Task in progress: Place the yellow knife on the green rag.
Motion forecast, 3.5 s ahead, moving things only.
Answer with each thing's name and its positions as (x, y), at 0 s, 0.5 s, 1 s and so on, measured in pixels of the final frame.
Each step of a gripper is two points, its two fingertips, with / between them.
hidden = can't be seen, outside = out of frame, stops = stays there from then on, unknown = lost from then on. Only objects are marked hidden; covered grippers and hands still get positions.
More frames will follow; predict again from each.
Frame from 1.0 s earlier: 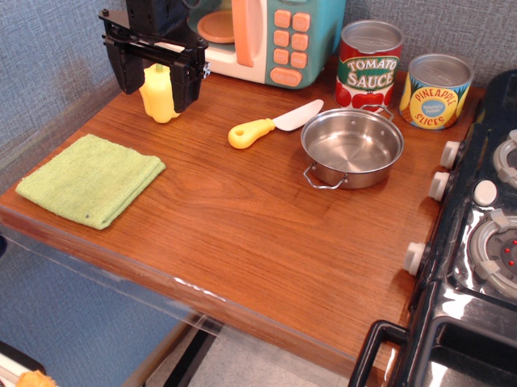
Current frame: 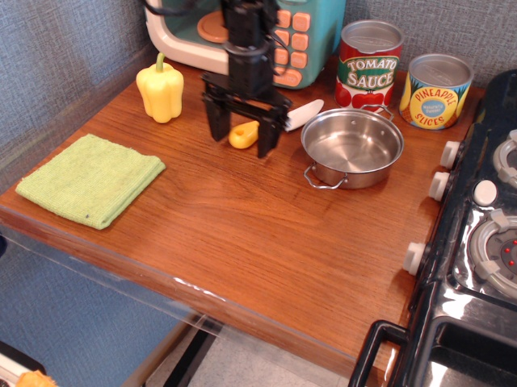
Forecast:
yellow-handled toy knife: (275, 124) (279, 124) (276, 131) (199, 134) (122, 136) (91, 164) (93, 174) (95, 175)
black robot gripper: (220, 139)/(264, 156) (242, 133)/(276, 148) (249, 140)/(270, 152) (169, 146)/(192, 156) (90, 151)/(114, 160) (54, 156)/(85, 166) (53, 144)/(97, 157) (61, 134)/(110, 151)

